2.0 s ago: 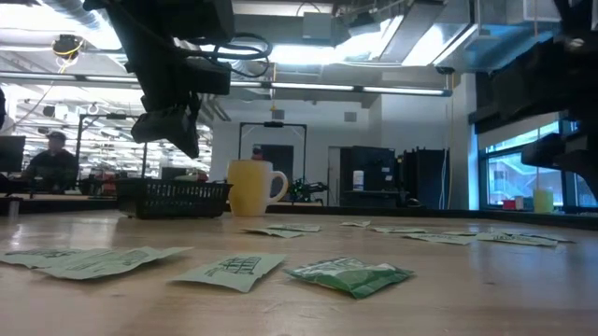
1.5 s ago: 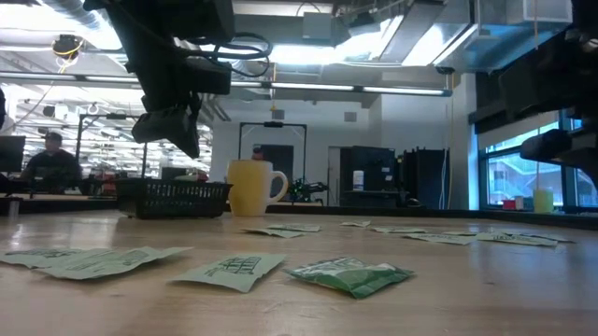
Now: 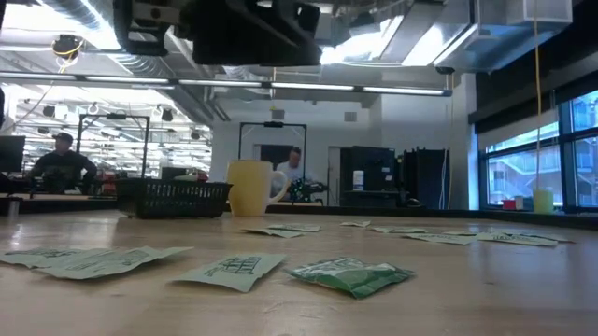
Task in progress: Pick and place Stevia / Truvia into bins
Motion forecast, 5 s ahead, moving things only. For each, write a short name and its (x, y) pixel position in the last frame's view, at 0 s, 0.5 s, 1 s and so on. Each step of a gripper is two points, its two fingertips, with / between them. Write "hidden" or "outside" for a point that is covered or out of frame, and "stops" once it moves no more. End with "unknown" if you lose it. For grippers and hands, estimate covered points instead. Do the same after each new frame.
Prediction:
pale green sweetener packet: hidden hidden hidden hidden hidden (259, 135) (198, 162) (187, 177) (184, 179) hidden hidden
robot's left gripper: (316, 59)/(296, 58) outside outside outside (357, 38)/(356, 39) (244, 140)/(244, 141) (178, 167)/(178, 168) (177, 167)/(177, 172) (233, 152)/(232, 158) (290, 161)/(286, 164) (286, 225)/(281, 230)
robot's right gripper: outside outside outside outside outside (378, 83)/(371, 92) (378, 84)/(371, 93) (380, 87)/(373, 95) (382, 90)/(375, 99) (385, 93)/(377, 101) (387, 97)/(379, 105)

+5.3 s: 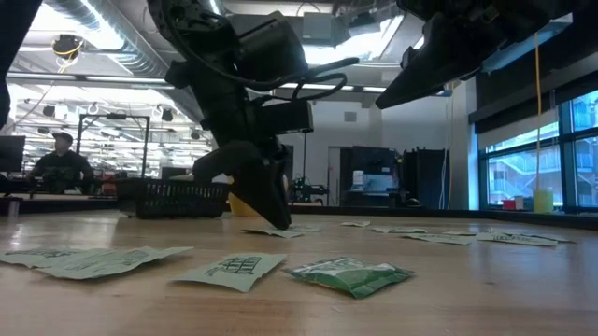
pale green sweetener packet: (294, 228) (295, 228) (291, 227) (278, 216) (240, 175) hidden hidden hidden hidden hidden hidden
pale green sweetener packet: (274, 232) (274, 232) (274, 232) (274, 232) (274, 232) (274, 232) (274, 232) (274, 232) (274, 232) (266, 227) (225, 199)
robot's left gripper: (280, 231)/(277, 234) (278, 233)/(277, 233) (272, 236)/(270, 239) (265, 233)/(265, 234) (221, 152)/(221, 152) (188, 169)/(188, 169) (192, 169)/(193, 171) (250, 138)/(247, 137) (263, 197)/(256, 199) (245, 245)/(239, 248) (228, 201)/(228, 201)

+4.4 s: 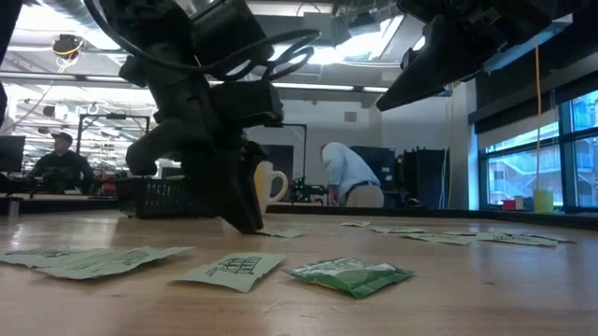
pale green sweetener packet: (274, 232) (233, 205) (192, 177) (176, 173) hidden hidden hidden hidden hidden hidden hidden
pale green sweetener packet: (356, 224) (356, 224) (356, 224) (356, 224) (356, 224) (355, 223) (354, 222) (353, 221) (333, 204) (313, 160) (297, 123)
robot's left gripper: (250, 241)/(243, 245) (233, 227)/(233, 227) (180, 146)/(180, 146) (164, 178)/(164, 178) (168, 175)/(169, 177) (237, 129)/(239, 128) (258, 151)/(260, 151) (260, 150)/(262, 149) (265, 147)/(266, 147) (292, 145)/(288, 149) (284, 143)/(274, 150)
robot's right gripper: (388, 100)/(380, 107) (388, 100)/(380, 107) (389, 101)/(380, 107) (388, 99)/(379, 106) (379, 93)/(373, 102) (358, 147)/(361, 149) (355, 205)/(362, 201) (356, 226)/(361, 224) (346, 219)/(347, 219) (319, 147)/(318, 148) (296, 108)/(295, 109)

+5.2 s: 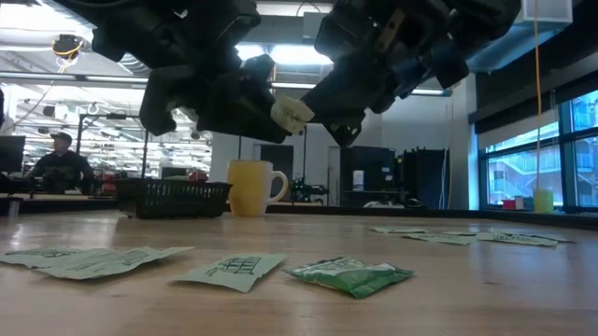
pale green sweetener packet: (292, 114) (284, 129) (276, 144) (247, 159) (212, 174) hidden hidden hidden hidden hidden hidden
robot's left gripper: (291, 133)/(282, 140) (285, 135)/(282, 137) (276, 151)/(275, 151) (218, 167)/(218, 167) (211, 175)/(211, 176) (185, 175)/(185, 176) (183, 174)/(184, 179) (190, 158)/(191, 163) (200, 147)/(202, 151) (204, 146)/(206, 150) (207, 144)/(209, 149)
robot's right gripper: (296, 111)/(295, 113) (294, 122)/(293, 123) (327, 163)/(324, 169) (363, 210)/(361, 210) (368, 214)/(366, 213) (369, 215)/(368, 213) (382, 221)/(380, 219) (387, 223)/(386, 222) (391, 225)/(390, 224) (395, 239)/(393, 238) (397, 242)/(394, 240)

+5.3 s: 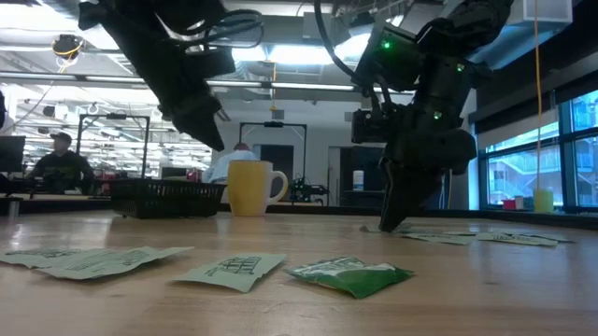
pale green sweetener packet: (386, 228) (345, 187) (310, 150) (298, 133) (298, 135) (292, 141) (245, 162) (178, 150) (167, 170) (163, 176) hidden
robot's left gripper: (218, 145)/(220, 148) (244, 149)/(242, 150) (273, 148)/(265, 150) (276, 143)/(267, 147) (279, 139)/(274, 141) (277, 140)/(276, 140) (227, 157)/(227, 158) (163, 148)/(163, 149) (156, 164)/(156, 165) (157, 162)/(157, 167) (163, 162)/(163, 166)
robot's right gripper: (396, 242)/(394, 240) (365, 224)/(365, 224) (311, 141)/(310, 141) (296, 128)/(296, 129) (296, 128)/(296, 129) (297, 130)/(297, 131) (339, 161)/(336, 170) (352, 181)/(352, 186) (424, 209)/(421, 209) (519, 182)/(512, 179) (553, 232)/(551, 228)

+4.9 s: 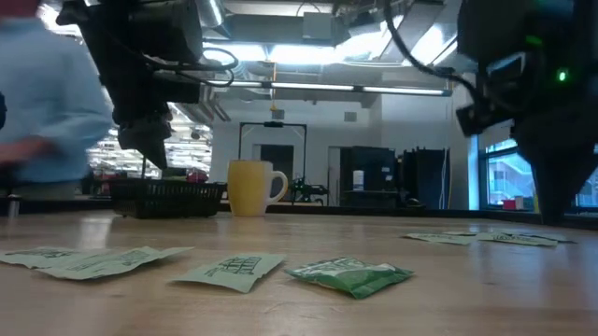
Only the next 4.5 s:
pale green sweetener packet: (540, 237) (537, 236) (542, 235) (474, 159) (387, 65) (356, 42) (338, 36) (329, 30) (326, 21) (326, 21)
robot's left gripper: (163, 162)/(163, 166) (163, 162)/(163, 166) (164, 163)/(164, 167) (225, 142)/(225, 146) (288, 41)/(281, 40) (305, 38)/(289, 33) (327, 19)/(311, 12) (326, 17)/(312, 11) (322, 18)/(315, 16) (318, 19)/(317, 19)
robot's right gripper: (555, 220)/(552, 217) (557, 251)/(556, 247) (559, 242)/(559, 242) (469, 152)/(469, 153) (391, 77)/(391, 77) (353, 48)/(353, 48) (341, 55)/(341, 56) (335, 51)/(335, 52) (330, 40)/(330, 41) (342, 51)/(336, 63)

